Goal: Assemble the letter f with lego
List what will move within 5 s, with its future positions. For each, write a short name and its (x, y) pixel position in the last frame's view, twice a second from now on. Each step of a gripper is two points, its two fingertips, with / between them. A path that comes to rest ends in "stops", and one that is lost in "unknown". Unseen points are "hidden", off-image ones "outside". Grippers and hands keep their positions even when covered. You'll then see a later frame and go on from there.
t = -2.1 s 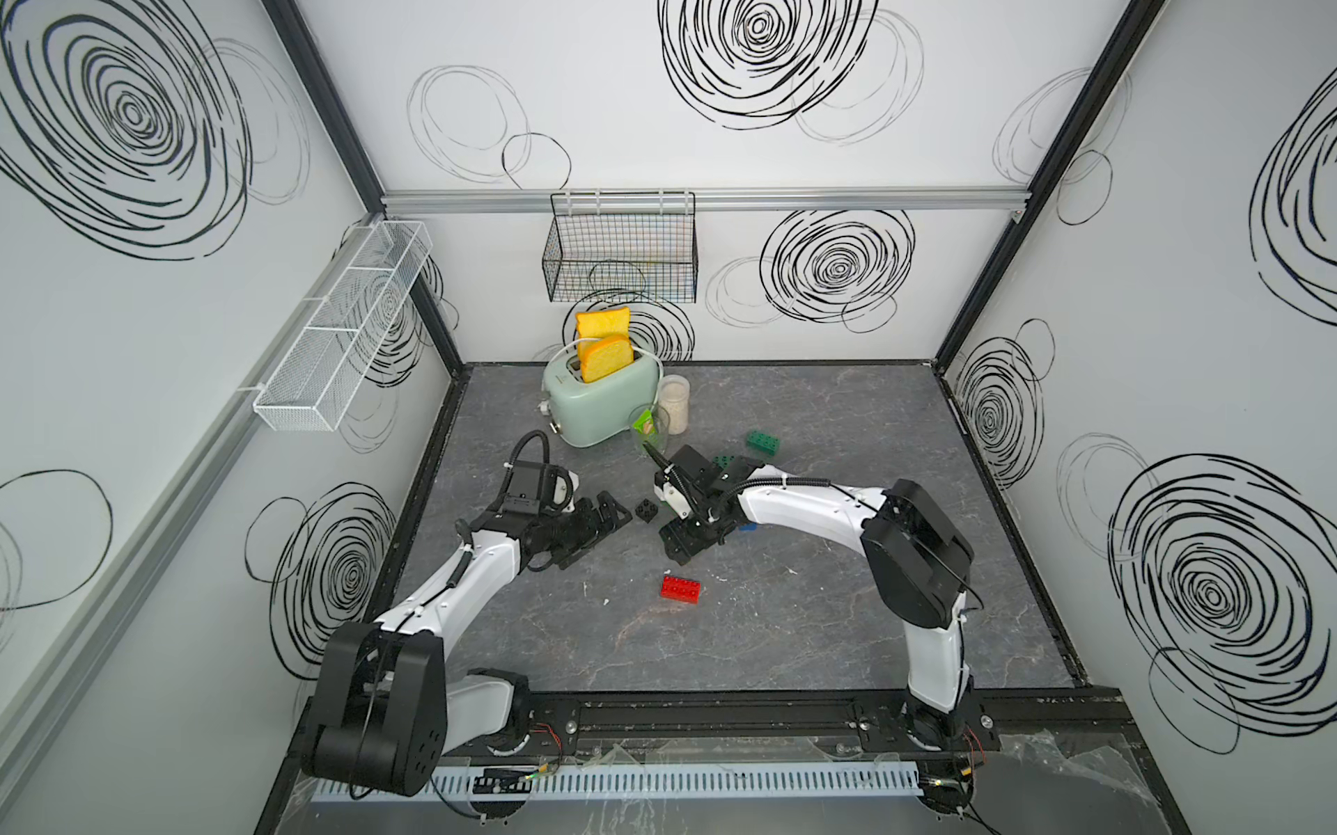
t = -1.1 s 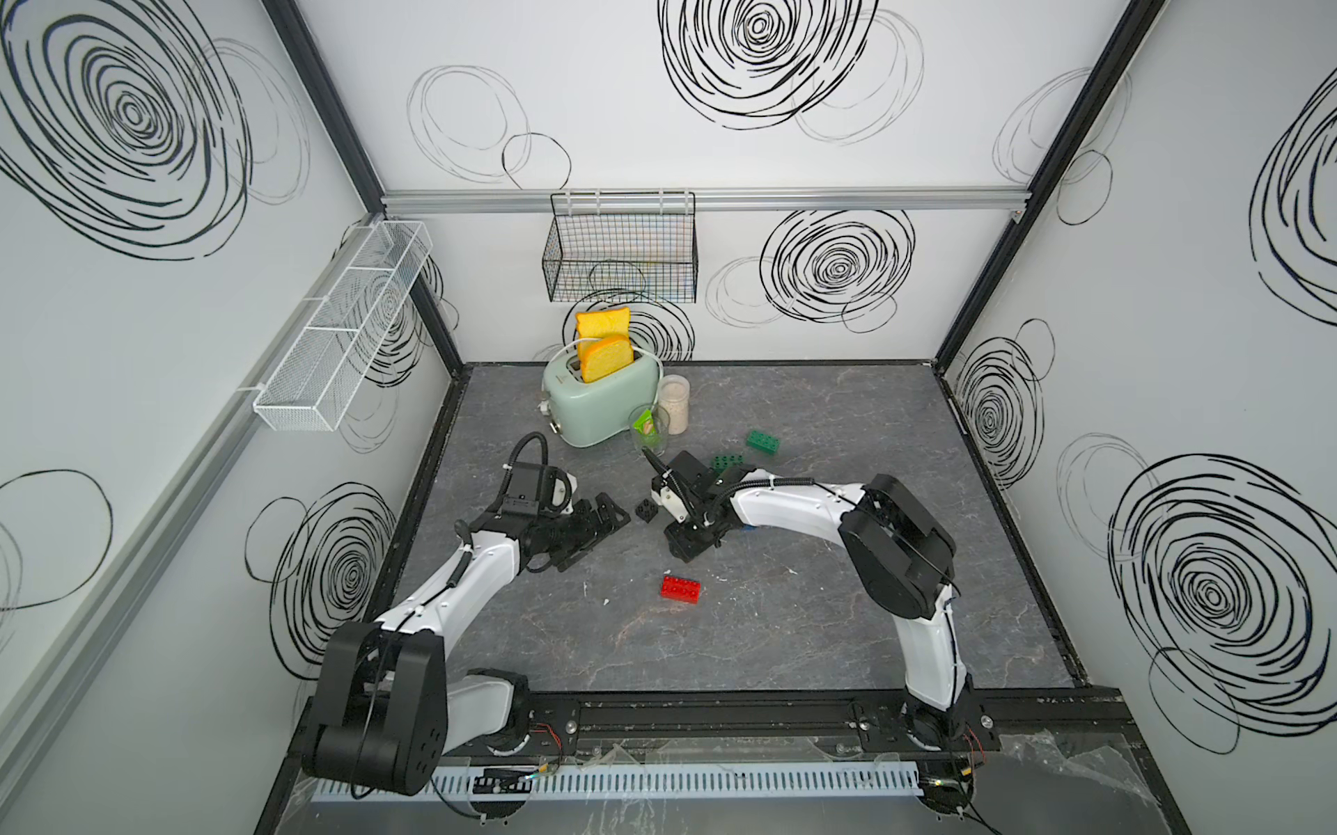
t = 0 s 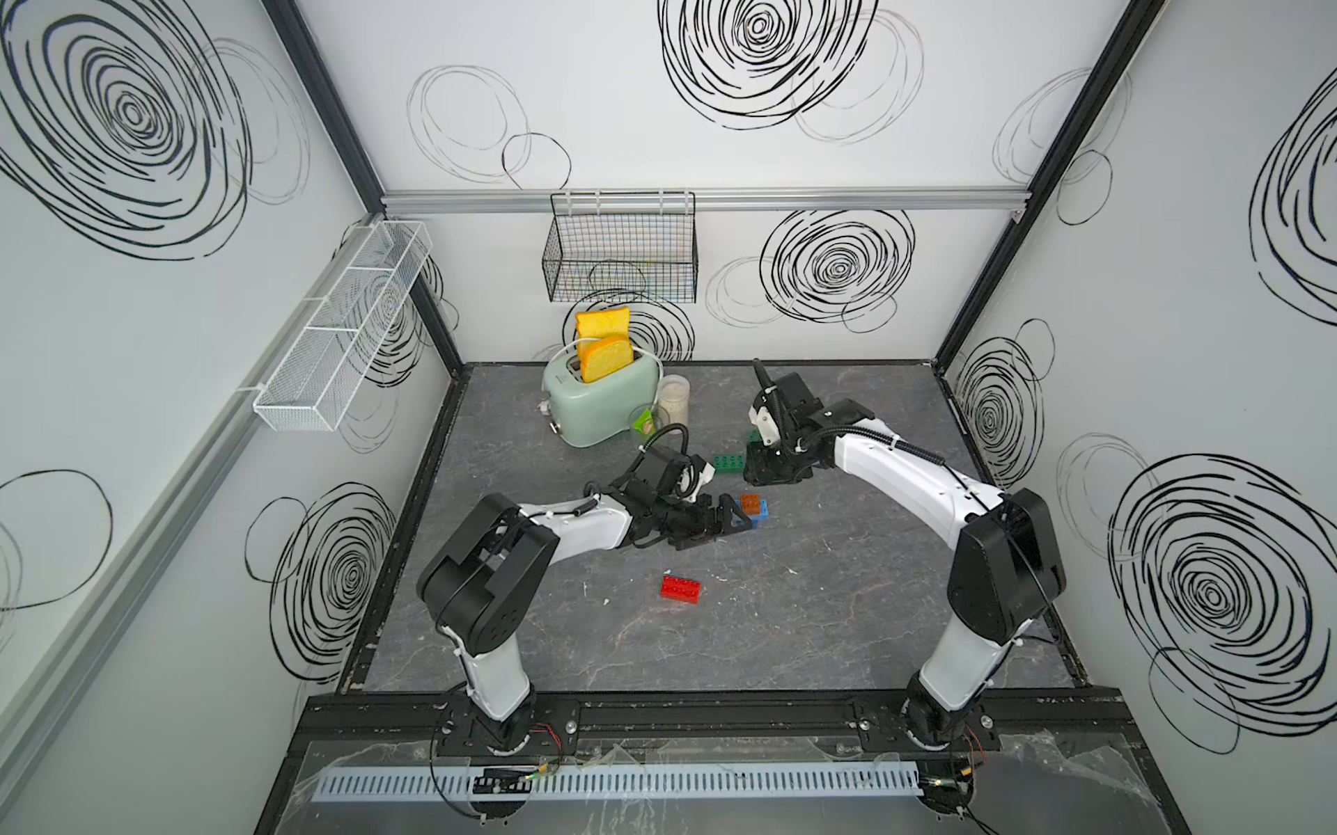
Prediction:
left gripper: (750, 524)/(729, 497) (741, 515)/(717, 489) (737, 512)/(711, 487) (735, 513)/(710, 488) (734, 513)/(709, 488) (733, 511)/(708, 486) (735, 507)/(712, 482) (737, 505)/(716, 482) (737, 505)/(716, 481) (727, 503)/(706, 478) (708, 501)/(687, 477)
right gripper: (748, 470)/(758, 484) (745, 483)/(755, 496) (743, 490)/(754, 502) (743, 492)/(753, 505) (742, 494)/(752, 507) (739, 495)/(750, 509) (739, 499)/(750, 514) stops

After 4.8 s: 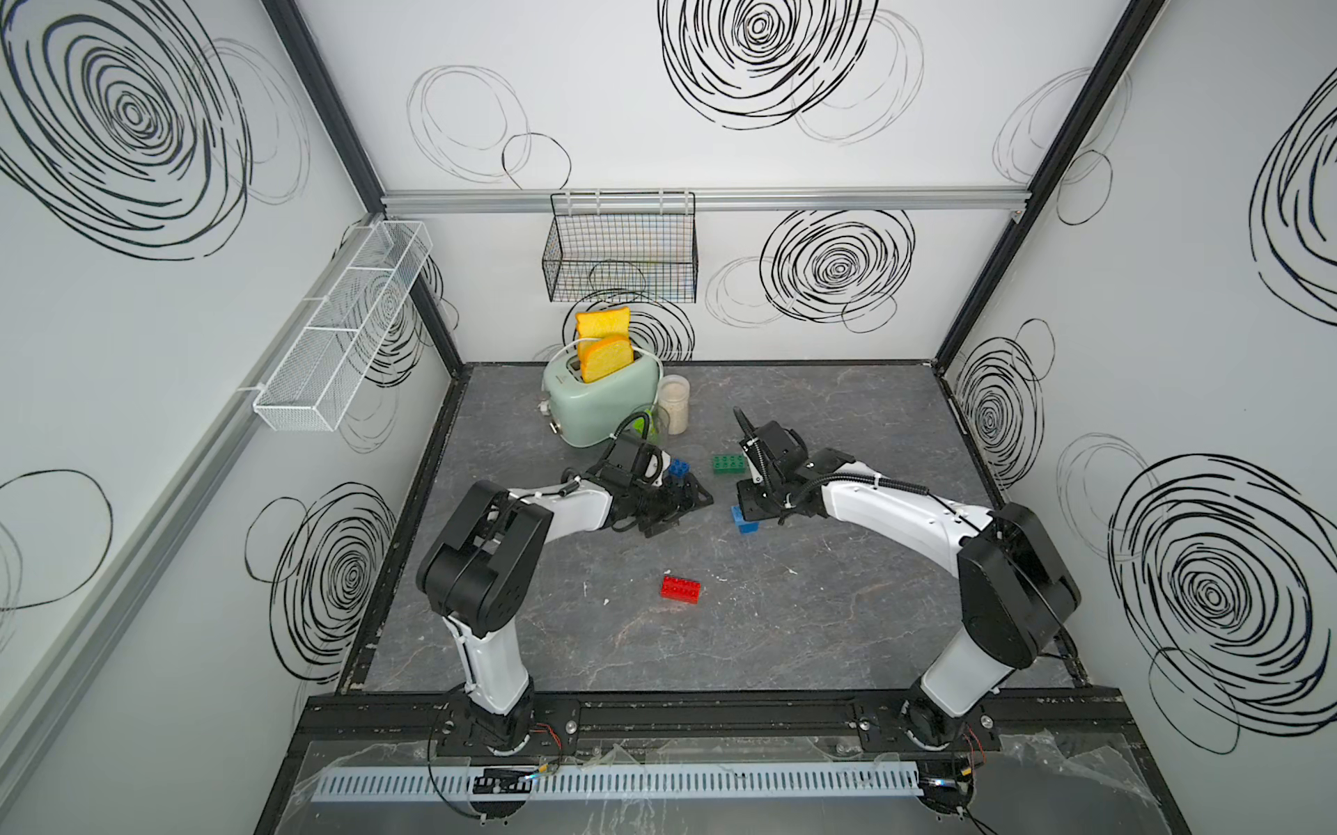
left gripper: (712, 499)/(691, 476) (700, 503)/(680, 479) (689, 507)/(668, 482) (688, 507)/(668, 482) (687, 508)/(666, 483) (686, 511)/(665, 484) (683, 515)/(663, 486) (681, 518)/(662, 489) (687, 521)/(667, 492) (714, 524)/(692, 497) (742, 528)/(716, 503)
right gripper: (739, 503)/(750, 522) (738, 503)/(750, 522) (738, 503)/(750, 522) (736, 497)/(746, 516) (734, 479)/(747, 497) (744, 443)/(777, 457) (737, 434)/(774, 447) (729, 434)/(763, 445) (729, 444)/(759, 451) (739, 459)/(759, 472) (750, 474)/(760, 493)

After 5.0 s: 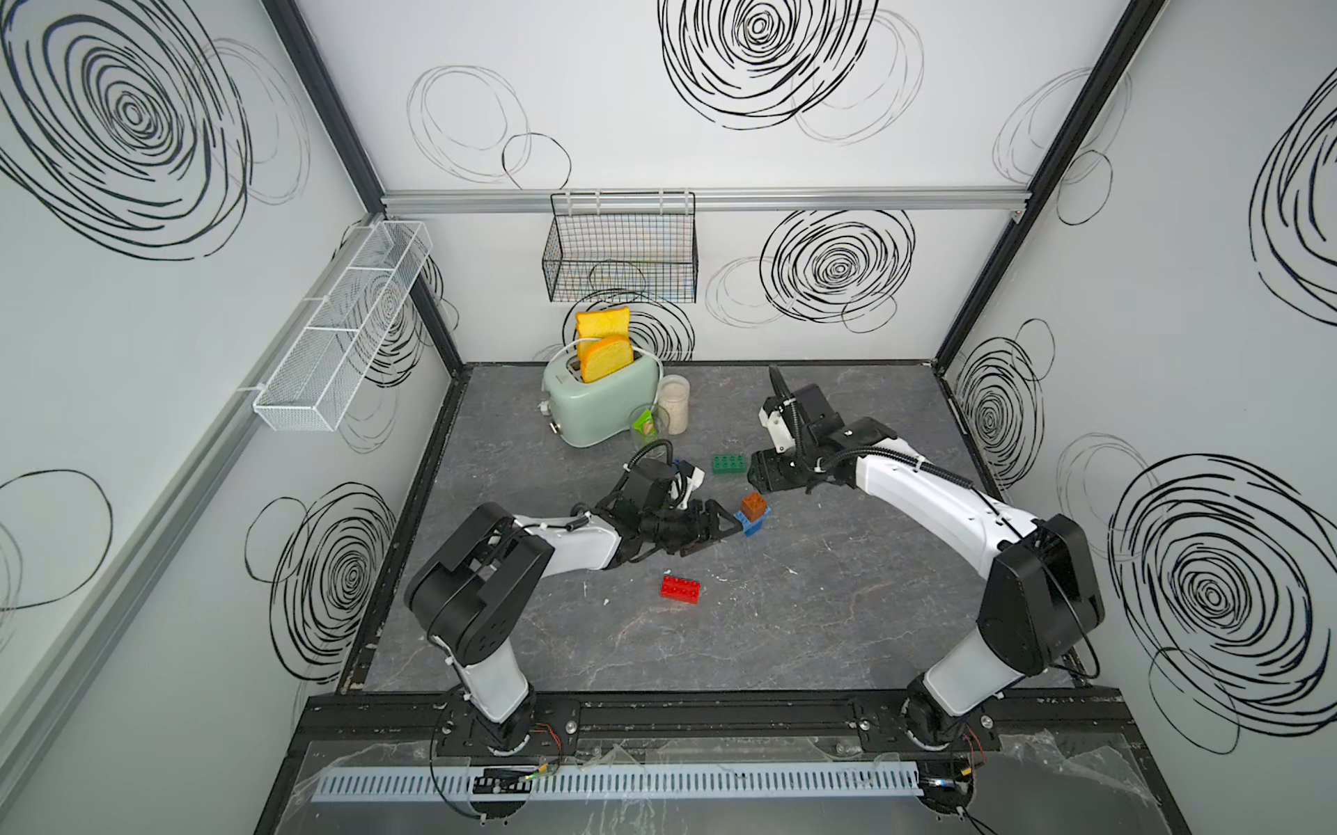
left gripper: (742, 528)/(716, 503) (746, 530)/(721, 505) (748, 524)/(723, 501) (745, 518)/(721, 493) (743, 515)/(720, 491) (742, 514)/(719, 491) (742, 514)/(719, 491) (743, 514)/(719, 491) (744, 514)/(719, 491) (736, 508)/(712, 486) (726, 501)/(704, 480)

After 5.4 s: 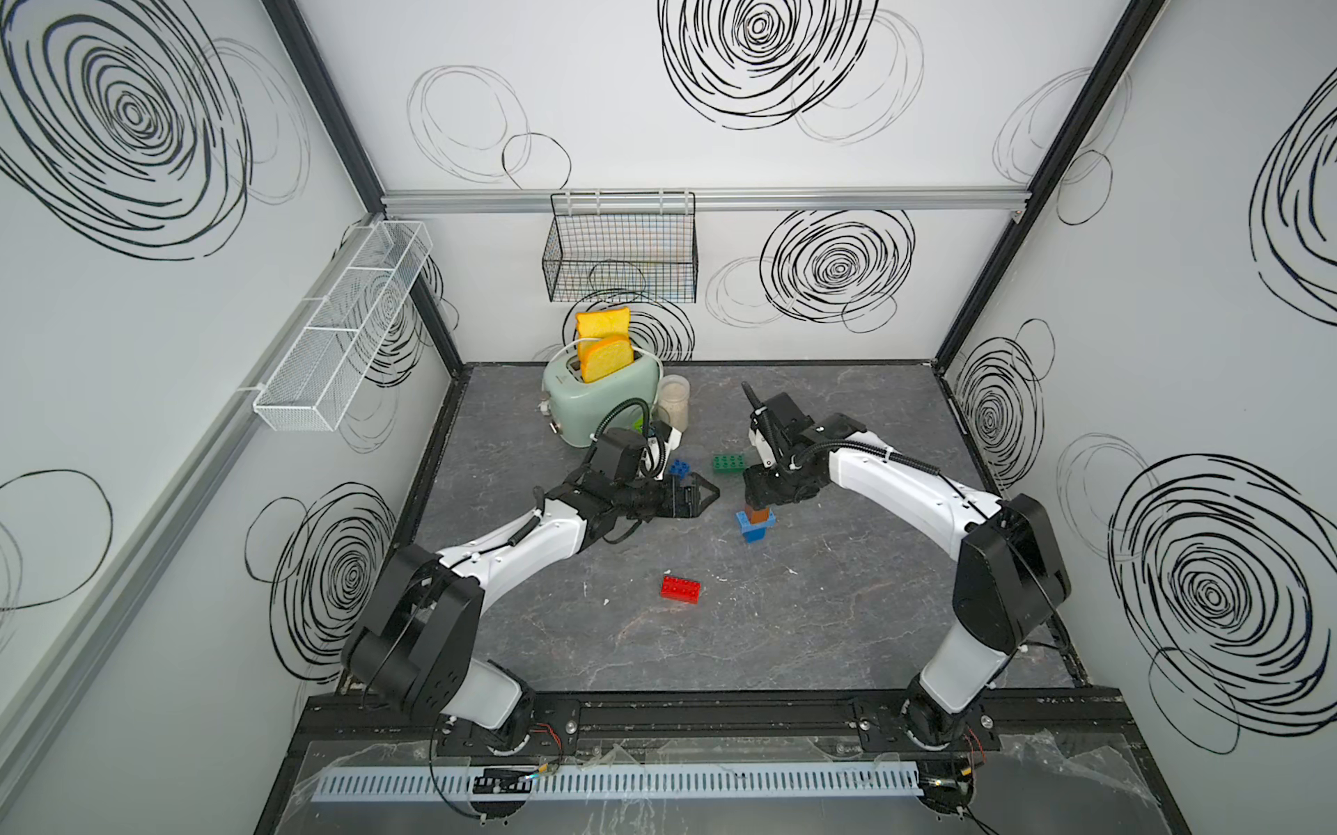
blue and orange lego stack: (754, 524) (756, 526) (758, 528) (736, 546) (714, 564) stops
dark green lego brick: hidden hidden (762, 491) (766, 503) (770, 521) (779, 539) (804, 532) stops
left gripper: (719, 495)/(698, 476) (734, 519)/(711, 502) (749, 544)/(724, 527) (719, 541)/(715, 518) (689, 539)/(705, 512) (699, 562)/(706, 546) (685, 556)/(695, 540) (676, 553)/(681, 537) (681, 551)/(666, 530) (694, 557)/(678, 532) (702, 557)/(684, 531)
right gripper: (746, 493)/(756, 509) (748, 487)/(760, 506) (750, 481)/(764, 502) (752, 496)/(770, 512) (754, 517)/(776, 528) (761, 536)/(788, 541) (789, 527)/(817, 534) (766, 527)/(794, 536) (694, 536)/(706, 557) (701, 542)/(714, 563) (706, 542)/(724, 561)

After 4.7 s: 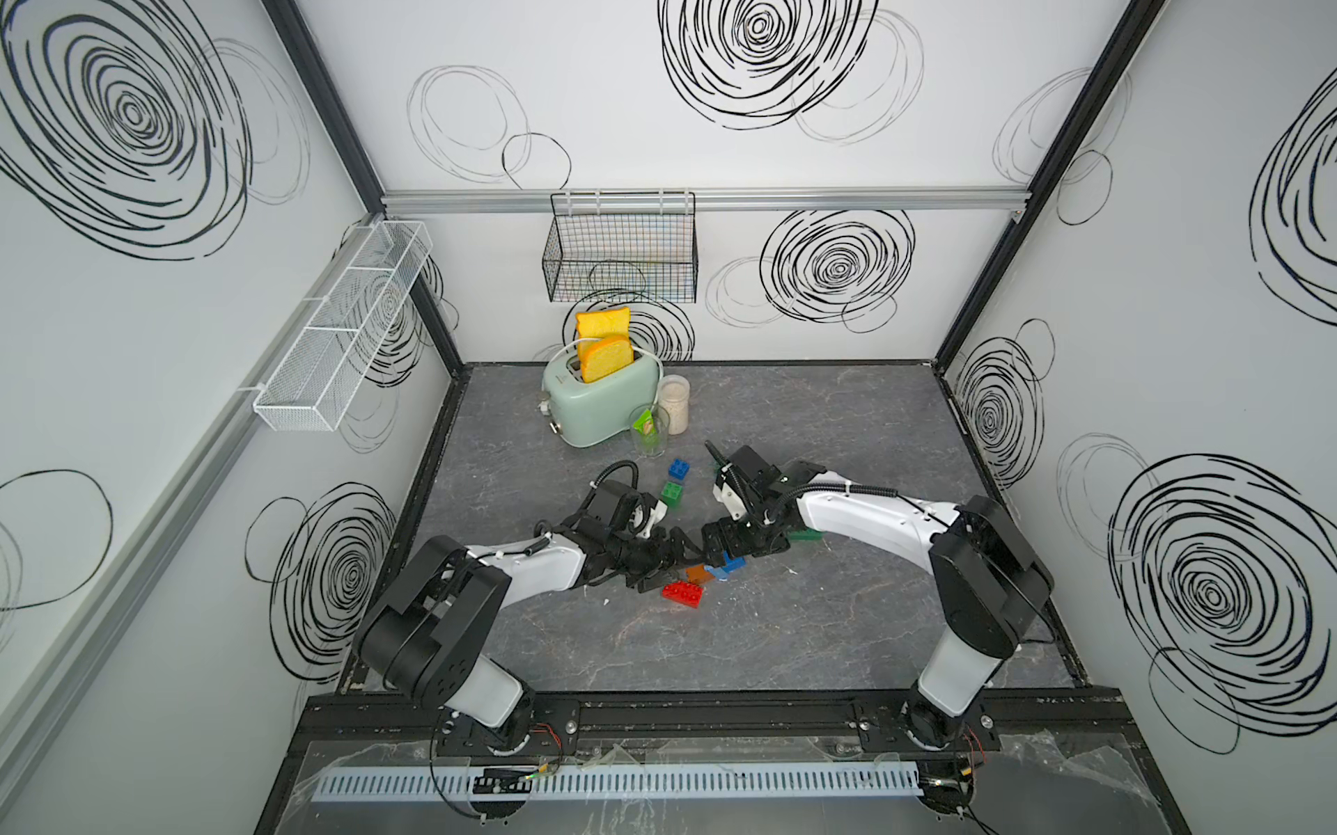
left gripper: (700, 559)/(683, 532) (703, 556)/(685, 530) (707, 552)/(687, 527) (710, 551)/(690, 525) (713, 551)/(694, 524) (715, 548)/(698, 521) (715, 541)/(699, 514) (710, 519)/(693, 494) (671, 506)/(645, 485) (633, 519)/(608, 496) (632, 527)/(605, 504)
right gripper: (704, 545)/(716, 566) (707, 540)/(730, 558) (709, 534)/(743, 550) (713, 535)/(752, 552) (717, 538)/(757, 557) (721, 536)/(759, 555) (721, 533)/(757, 553) (713, 528)/(738, 542) (689, 535)/(705, 555) (680, 534)/(701, 559) (676, 549)/(701, 574)

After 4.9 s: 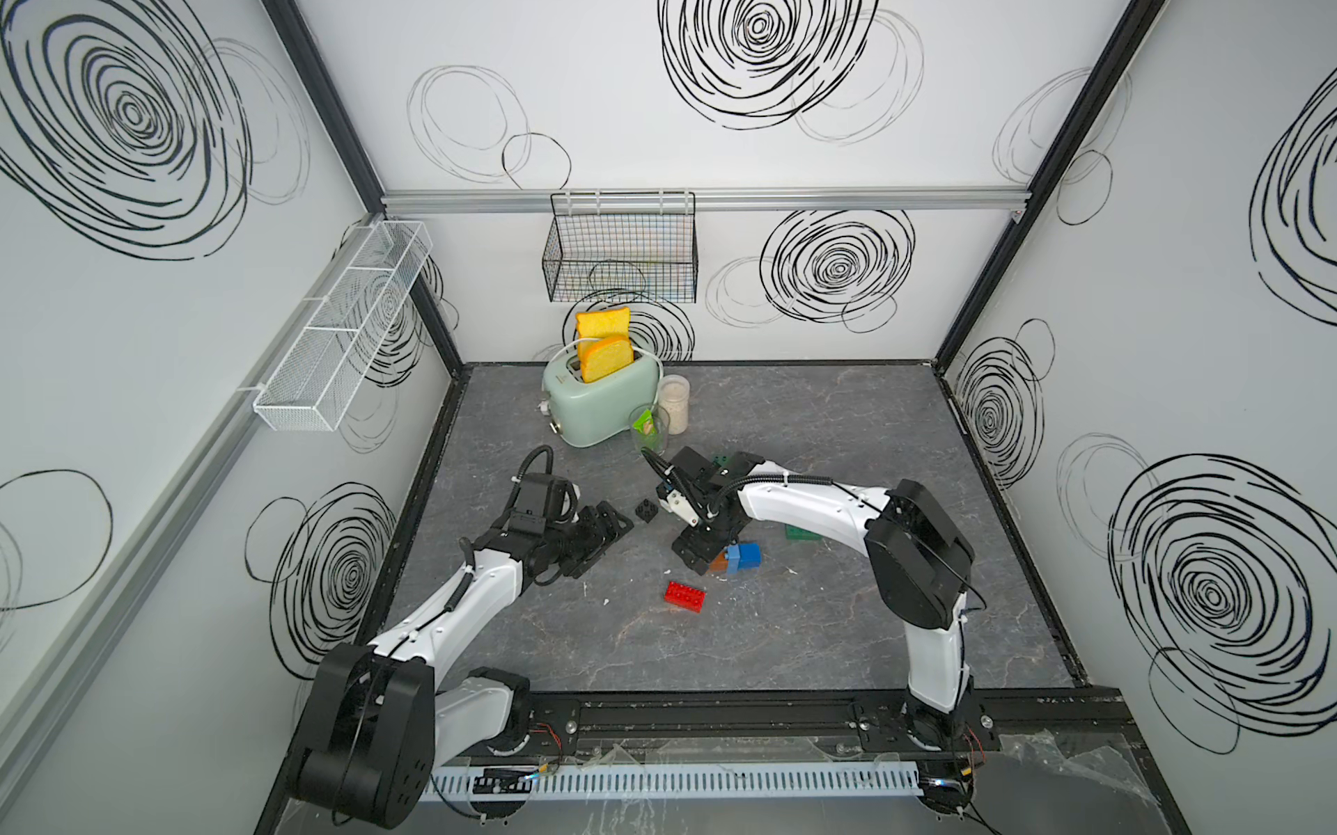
blue and orange lego stack: (733, 557) (733, 557) (731, 555) (730, 553) (729, 551) (723, 532) (715, 516) (722, 523) (738, 522) stops
left gripper: (633, 526)/(606, 503) (629, 530)/(602, 507) (629, 532)/(602, 509) (628, 535)/(602, 512) (627, 538)/(602, 515) (632, 543)/(609, 518) (636, 548)/(616, 521) (638, 550)/(622, 523) (656, 547)/(642, 520) (681, 540)/(676, 508) (706, 516)/(712, 484)
right gripper: (675, 547)/(700, 572) (681, 557)/(708, 582) (687, 553)/(714, 578) (688, 543)/(714, 567) (689, 532)/(714, 555) (698, 512)/(720, 546) (708, 493)/(725, 538) (709, 489)/(722, 535) (714, 483)/(729, 520) (743, 464)/(756, 496) (764, 466)/(779, 491)

